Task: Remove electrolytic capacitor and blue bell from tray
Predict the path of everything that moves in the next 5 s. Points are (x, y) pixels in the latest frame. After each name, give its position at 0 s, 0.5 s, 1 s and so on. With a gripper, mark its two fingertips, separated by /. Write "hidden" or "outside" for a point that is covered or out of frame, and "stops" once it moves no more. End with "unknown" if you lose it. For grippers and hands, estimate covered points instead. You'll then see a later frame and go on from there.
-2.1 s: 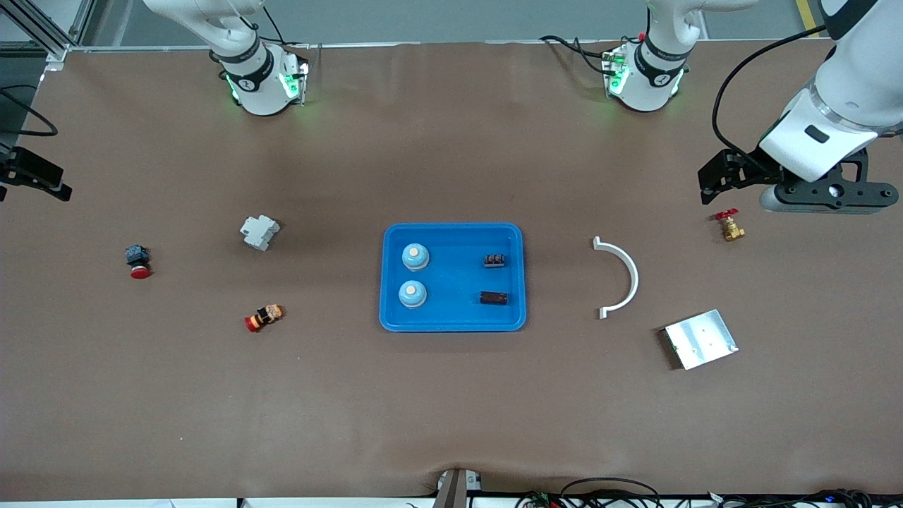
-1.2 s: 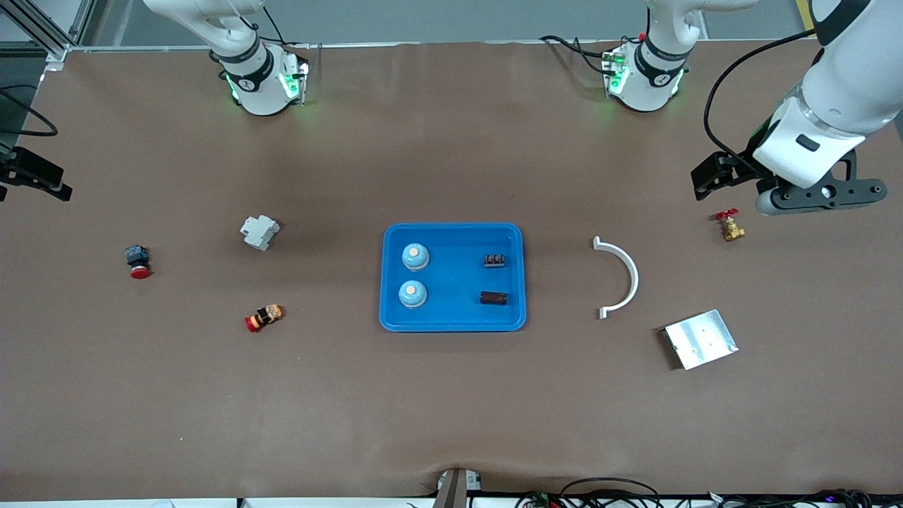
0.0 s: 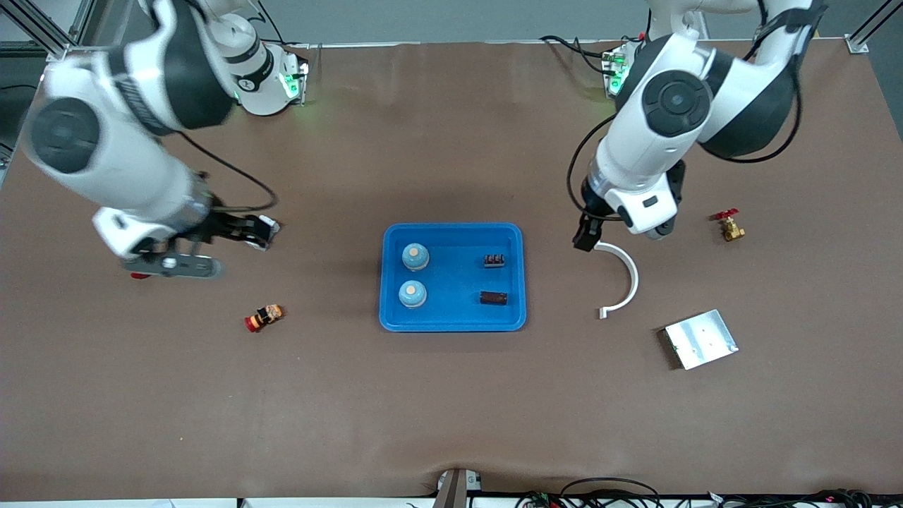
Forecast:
blue bell: (415, 255) (415, 255) (415, 255) (415, 255) (415, 255) (415, 255) (415, 255) (416, 256) (410, 256) (360, 252) (251, 250)
robot's left gripper: (579, 241)/(590, 197) (533, 260)/(537, 219) (506, 276)/(507, 238) (495, 278)/(498, 241) (491, 279)/(493, 244) (488, 280)/(492, 246) (488, 281)/(492, 247) (491, 283)/(495, 249) (494, 283)/(498, 250) (496, 282)/(498, 255) (490, 277)/(492, 255)
robot's right gripper: (212, 238)/(262, 242) (323, 247)/(366, 259) (373, 257)/(409, 273) (390, 253)/(424, 267) (394, 251)/(427, 265) (401, 250)/(433, 264) (401, 249)/(434, 262) (407, 253)/(429, 262) (405, 244)/(428, 254) (343, 246)/(369, 254) (228, 247)/(256, 245)

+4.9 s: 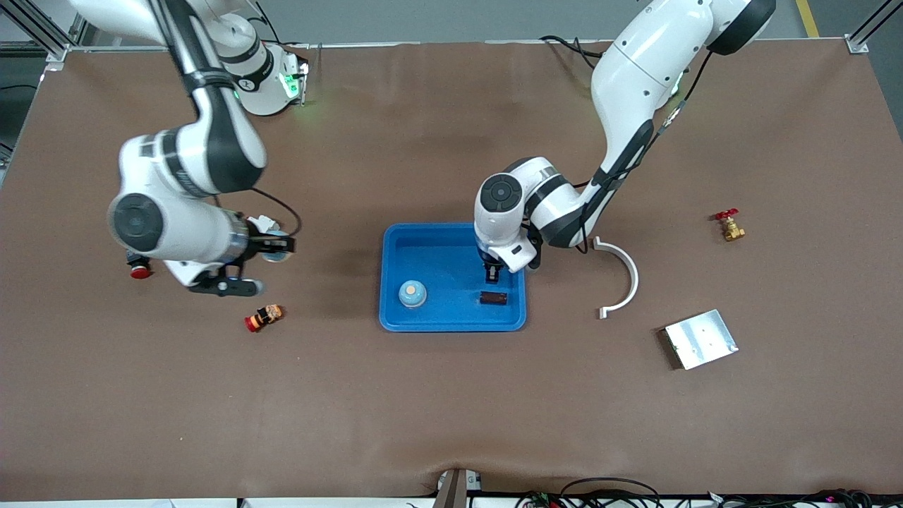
blue bell: (278, 250) (189, 250) (158, 253) (168, 246) (176, 242) (179, 238) hidden (179, 237) stops
black electrolytic capacitor: (492, 262) (491, 262) (491, 263) (503, 265) (530, 265) (563, 264) (581, 252) hidden hidden hidden hidden
robot's left gripper: (491, 278)/(493, 255) (491, 273)/(491, 260) (486, 272)/(489, 260) (504, 279)/(510, 268) (538, 274)/(550, 267) (569, 276)/(584, 275) (586, 266)/(600, 268) (585, 262)/(598, 264) (591, 273)/(605, 275) (591, 282)/(607, 284) (579, 290)/(615, 285)
robot's right gripper: (259, 245)/(287, 246) (169, 251)/(196, 245) (144, 254)/(168, 246) (155, 248)/(178, 240) (157, 249)/(181, 240) (137, 252)/(172, 240) (212, 258)/(251, 259) (310, 258)/(348, 270) (369, 268)/(402, 288) (389, 273)/(420, 292) (398, 279)/(428, 298)

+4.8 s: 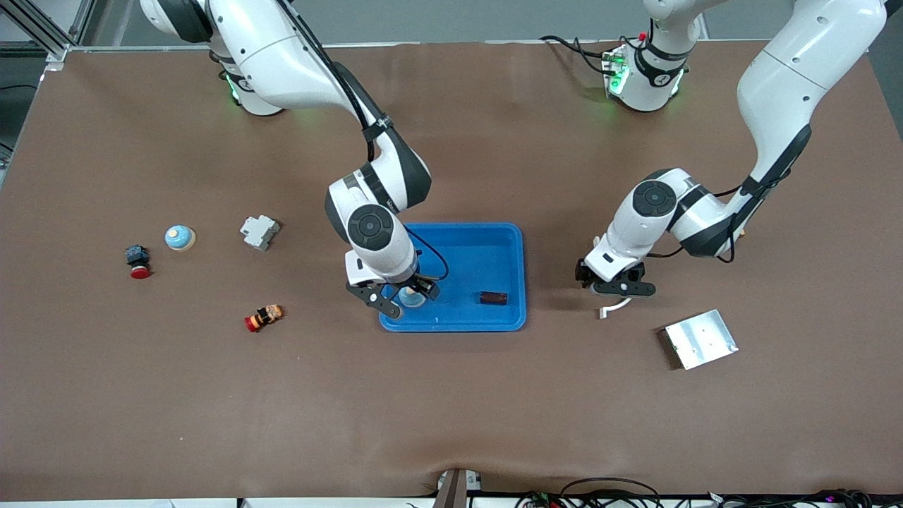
blue bell: (412, 294) (412, 294) (412, 294) (412, 294) (412, 294) (413, 296) (387, 295) (328, 292) (244, 295) (212, 300) (221, 297)
robot's left gripper: (585, 285)/(615, 286) (577, 302)/(609, 284) (555, 311)/(568, 277) (534, 314)/(534, 278) (518, 316)/(518, 279) (505, 316)/(504, 280) (495, 317)/(494, 282) (493, 317)/(495, 282) (489, 312)/(491, 283) (494, 311)/(496, 293) (494, 310)/(495, 297)
robot's right gripper: (396, 275)/(428, 294) (397, 283)/(427, 302) (397, 283)/(426, 303) (397, 283)/(426, 303) (398, 284)/(427, 304) (404, 289)/(423, 302) (393, 295)/(413, 309) (311, 291)/(336, 300) (224, 294)/(250, 295) (194, 304)/(220, 302) (205, 300)/(229, 299)

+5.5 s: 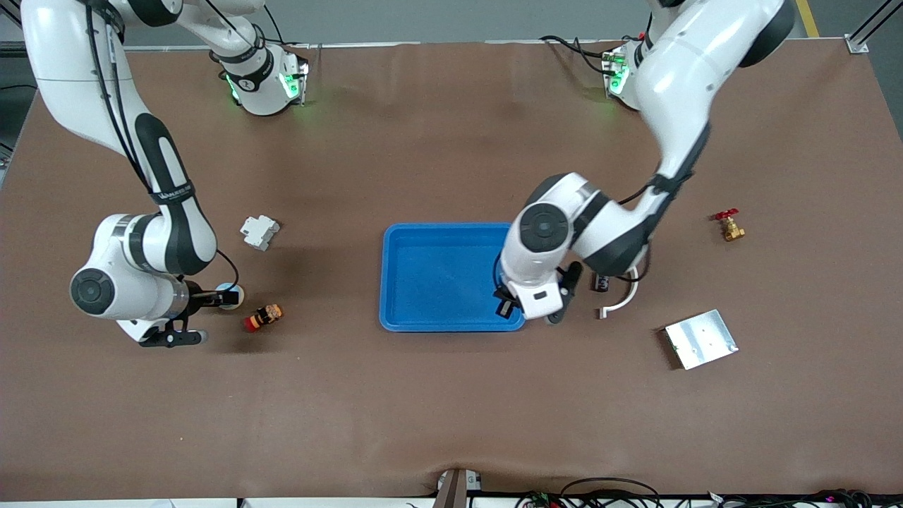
dark brown electrolytic capacitor: (505, 295) (562, 279) (611, 276) (645, 273) (655, 272) stops
robot's left gripper: (506, 306)/(512, 293) (562, 289)/(577, 283) (633, 281)/(649, 281) (644, 286)/(659, 287) (654, 284)/(668, 286) (656, 282)/(668, 284) (649, 280)/(662, 282) (645, 283)/(675, 284) (652, 299)/(689, 298) (651, 309)/(691, 305) (651, 311)/(694, 307)
robot's right gripper: (196, 302)/(233, 300) (154, 283)/(197, 283) (107, 227)/(156, 226) (52, 187)/(108, 188) (48, 186)/(105, 188) (51, 185)/(108, 187) (46, 185)/(103, 187) (39, 190)/(97, 193) (32, 190)/(91, 193) (18, 193)/(78, 197) (20, 194)/(80, 197)

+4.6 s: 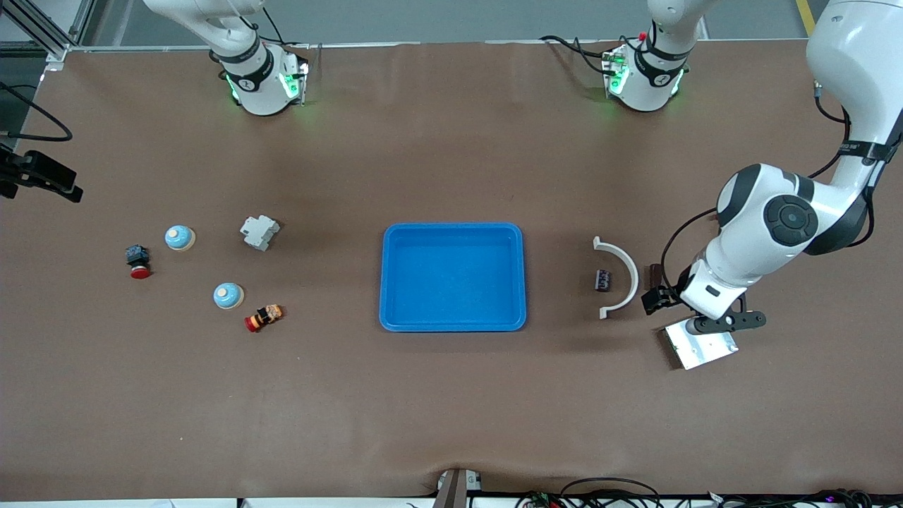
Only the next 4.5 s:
robot's left gripper: (650, 311)/(690, 307) (658, 302)/(704, 302) (677, 278)/(728, 282) (717, 226)/(775, 231) (740, 204)/(800, 210) (744, 202)/(806, 210) (737, 201)/(799, 210) (732, 200)/(793, 209) stops
robot's right gripper: (18, 193)/(78, 197) (20, 195)/(80, 198) (25, 196)/(86, 199) (24, 196)/(85, 199) (23, 196)/(84, 199) (19, 200)/(81, 203) (28, 203)/(89, 204) stops

